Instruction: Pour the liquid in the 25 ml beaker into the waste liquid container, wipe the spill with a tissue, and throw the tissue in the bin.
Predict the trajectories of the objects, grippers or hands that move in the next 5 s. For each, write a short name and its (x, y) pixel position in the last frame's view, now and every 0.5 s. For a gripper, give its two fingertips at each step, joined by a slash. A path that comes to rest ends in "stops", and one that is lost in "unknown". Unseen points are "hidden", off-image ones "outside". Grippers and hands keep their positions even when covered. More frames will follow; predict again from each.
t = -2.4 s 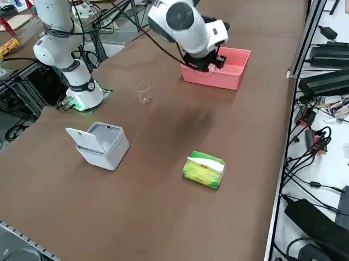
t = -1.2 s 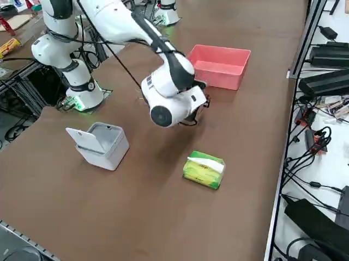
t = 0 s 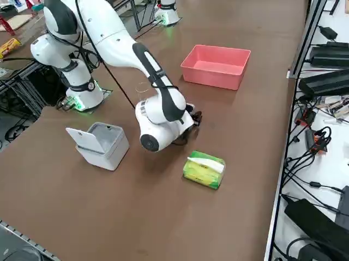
gripper: (199, 113)/(190, 110) (199, 114)/(189, 111) (200, 115)/(187, 111) (200, 118)/(184, 113) (194, 125)/(177, 120) (188, 127)/(170, 123) (182, 123)/(164, 113) (181, 121)/(168, 104) (181, 126)/(175, 106) (182, 135)/(185, 114) (190, 150)/(196, 129)

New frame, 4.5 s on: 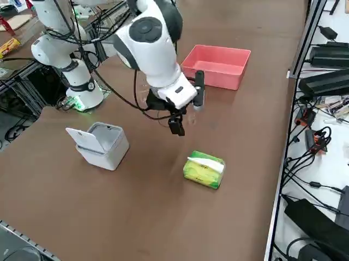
white tissue sheet: (207, 164) (207, 164) (207, 164) (207, 164) (207, 164) (207, 164) (207, 164) (207, 163) (207, 161) (206, 154) (202, 130)
gripper: (182, 135)/(185, 114) (190, 150)/(196, 129) (192, 166)/(197, 145) (191, 174)/(197, 154) (194, 171)/(197, 161) (195, 169)/(197, 161) (197, 168)/(199, 161) (198, 167)/(198, 164) (199, 164)/(199, 164) (198, 147)/(198, 147) (191, 114)/(191, 114)

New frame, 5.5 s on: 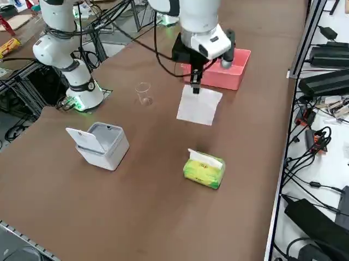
white tissue sheet: (199, 105) (214, 85) (226, 79) (232, 77) (233, 74) hidden hidden (221, 89) (219, 88) (218, 89) (217, 90)
gripper: (196, 91)/(196, 90) (212, 68)/(212, 68) (225, 67)/(225, 67) (233, 64)/(233, 64) (232, 62)/(232, 61) (230, 68)/(230, 68) (227, 75)/(227, 74) (221, 76)/(221, 76) (217, 78)/(217, 78) (216, 82)/(216, 82) (214, 86)/(214, 85)

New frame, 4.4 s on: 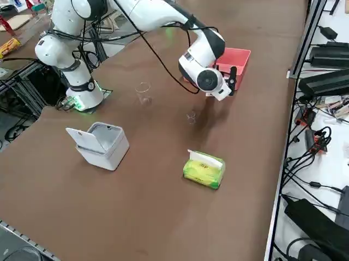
white tissue sheet: (218, 88) (217, 90) hidden hidden hidden hidden hidden hidden hidden hidden (198, 87)
gripper: (216, 81)/(216, 80) (215, 85)/(215, 84) (214, 88)/(214, 87) (214, 90)/(214, 90) (214, 91)/(214, 90) (214, 91)/(214, 90) (214, 90)/(214, 90) (214, 91)/(214, 91) (208, 92)/(208, 92) (202, 87)/(202, 87) (192, 78)/(192, 78)

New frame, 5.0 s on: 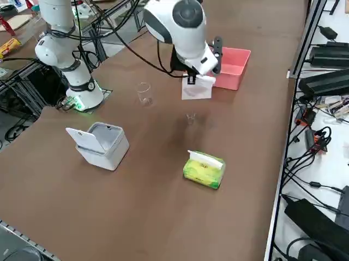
white tissue sheet: (198, 87) (167, 95) (136, 103) (114, 110) (100, 116) (95, 120) (92, 124) (90, 126) hidden hidden hidden
gripper: (192, 78)/(192, 78) (161, 90)/(161, 90) (128, 95)/(128, 95) (107, 98)/(108, 98) (93, 105)/(94, 104) (86, 108)/(86, 108) (81, 110)/(82, 109) (81, 114)/(84, 110) (79, 119)/(86, 109) (88, 117)/(100, 97) (123, 84)/(135, 67)

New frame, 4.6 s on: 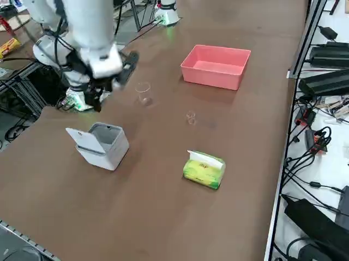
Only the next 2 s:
gripper: (97, 110)/(109, 91) (129, 77)/(142, 61) (153, 54)/(166, 41) (159, 41)/(174, 28) (148, 24)/(166, 13)

